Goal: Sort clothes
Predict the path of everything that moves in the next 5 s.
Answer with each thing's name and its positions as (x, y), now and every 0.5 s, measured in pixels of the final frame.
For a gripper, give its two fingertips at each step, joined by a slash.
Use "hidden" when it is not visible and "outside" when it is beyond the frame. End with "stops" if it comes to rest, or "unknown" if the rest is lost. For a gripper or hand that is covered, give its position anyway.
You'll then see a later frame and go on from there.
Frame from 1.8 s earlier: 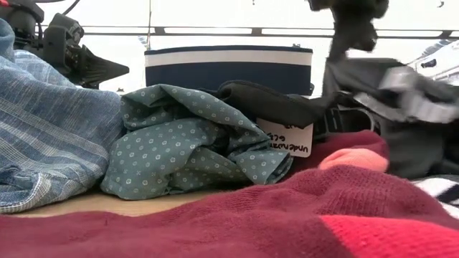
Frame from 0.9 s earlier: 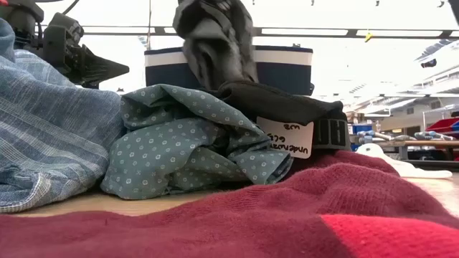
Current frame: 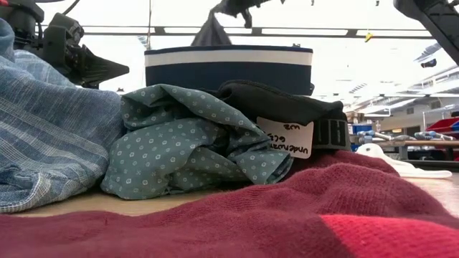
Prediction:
robot's left gripper: (128, 70)/(128, 70) (128, 70)/(128, 70) (128, 70)/(128, 70) (128, 70)/(128, 70) (128, 70)/(128, 70) (128, 70)/(128, 70) (128, 64)/(128, 63) (125, 40)/(125, 39) (119, 26)/(118, 25) (121, 43)/(119, 39) (101, 41)/(94, 24)
robot's right gripper: (211, 11)/(211, 11) (226, 50)/(227, 51) (233, 45)/(239, 52) (264, 23)/(269, 29) (300, 11)/(304, 15) (356, 59)/(360, 65) (359, 114)/(362, 122) (346, 102)/(346, 111) stops

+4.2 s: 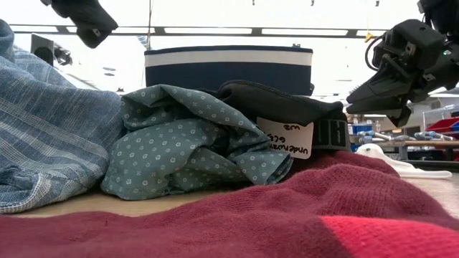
blue plaid garment: (50, 129) (50, 129) (50, 129) (50, 129) (50, 118) (82, 97) (209, 54) (228, 17) (221, 38) (212, 68) hidden
teal patterned boxers: (190, 145) (190, 145) (190, 145) (190, 145) (190, 145) (188, 144) (178, 140) stops
robot's left gripper: (116, 28)/(116, 27) (123, 50)/(118, 40) (67, 51)/(59, 34) (29, 91)/(19, 79) (47, 16)/(47, 16) outside outside outside outside (250, 44)/(250, 44) (244, 126)/(244, 126)

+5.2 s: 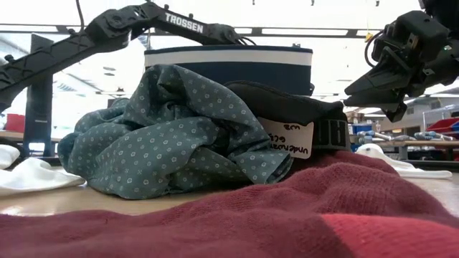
black underwear with white label: (278, 122) (278, 122) (278, 122) (278, 122) (278, 122) (277, 120) (273, 112) (268, 103) (242, 55) (214, 42) (212, 75)
robot's left gripper: (244, 134)/(245, 134) (237, 103)/(240, 102) (212, 20)/(214, 17) outside outside (196, 60)/(195, 54) (198, 124)/(196, 120) (221, 50)/(221, 50) outside outside (209, 30)/(210, 27)
robot's right gripper: (344, 94)/(343, 104) (344, 94)/(343, 104) (344, 94)/(343, 104) (346, 93)/(345, 104) (347, 92)/(345, 103) (347, 90)/(345, 102) (346, 88)/(344, 99) (345, 85)/(343, 97) (345, 88)/(344, 99) (346, 99)/(345, 110) (343, 103)/(342, 114)

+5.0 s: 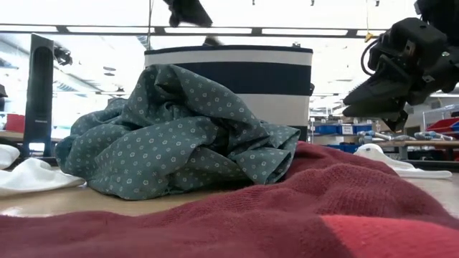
teal patterned boxers: (176, 140) (176, 140) (176, 140) (176, 140) (175, 140) (164, 135) (152, 108) (175, 67) (182, 79) (180, 80) (179, 82)
maroon sock with salmon toe: (333, 166) (333, 166) (333, 166) (333, 166) (331, 165) (318, 164) stops
robot's left gripper: (209, 28)/(210, 26) outside (137, 17)/(133, 7) (118, 57)/(113, 48) (117, 64)/(112, 55) (112, 73)/(107, 65) stops
robot's right gripper: (343, 104)/(343, 115) (340, 95)/(339, 106) (321, 43)/(318, 56) (241, 40)/(244, 51) (190, 123)/(199, 127) (165, 123)/(166, 124) outside outside (221, 18)/(222, 19) (199, 107)/(203, 109) (200, 106)/(210, 113)

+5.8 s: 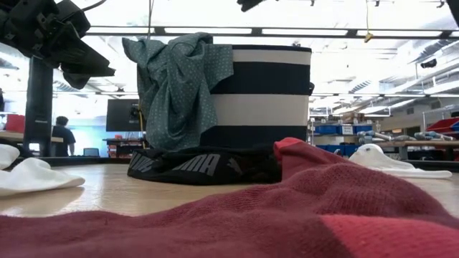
teal patterned boxers: (179, 85) (179, 85) (178, 73) (185, 65) (183, 72) (182, 74) (183, 74) (184, 74) (184, 75) (184, 74) (182, 60)
black Puma underwear: (209, 166) (209, 166) (209, 166) (209, 166) (209, 166) (209, 166) (209, 166) (209, 166) (209, 166) (196, 164) (175, 162)
maroon sock with salmon toe: (317, 164) (317, 164) (317, 164) (317, 164) (317, 164) (317, 164) (317, 164) (317, 164) (317, 164) (292, 165) (253, 167)
robot's right gripper: (239, 4)/(242, 11) (223, 54)/(224, 55) (182, 41)/(182, 41) (223, 18)/(223, 18) (253, 24)/(253, 24) (201, 16)/(201, 16) (207, 43)/(207, 43) (222, 77)/(222, 77) (219, 82)/(219, 82) (207, 142)/(207, 142) (168, 87)/(168, 87)

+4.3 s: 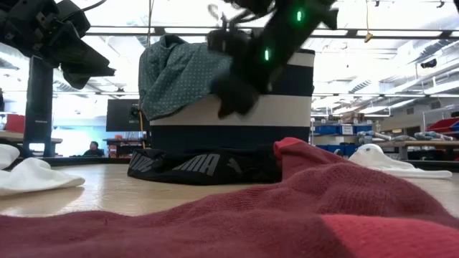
teal patterned boxers: (184, 75) (184, 74) (184, 47) (201, 47) hidden hidden hidden hidden hidden hidden hidden
black Puma underwear: (209, 166) (176, 163) stops
maroon sock with salmon toe: (317, 164) (255, 167) (251, 166) stops
robot's right gripper: (221, 119)/(221, 119) (174, 118)/(174, 118) (166, 32)/(166, 32) (207, 37)/(207, 37) (195, 55)/(195, 55) (243, 112)/(243, 112) (250, 103)/(250, 103) (247, 44)/(248, 44) (248, 36)/(249, 36) (262, 17)/(263, 18) outside

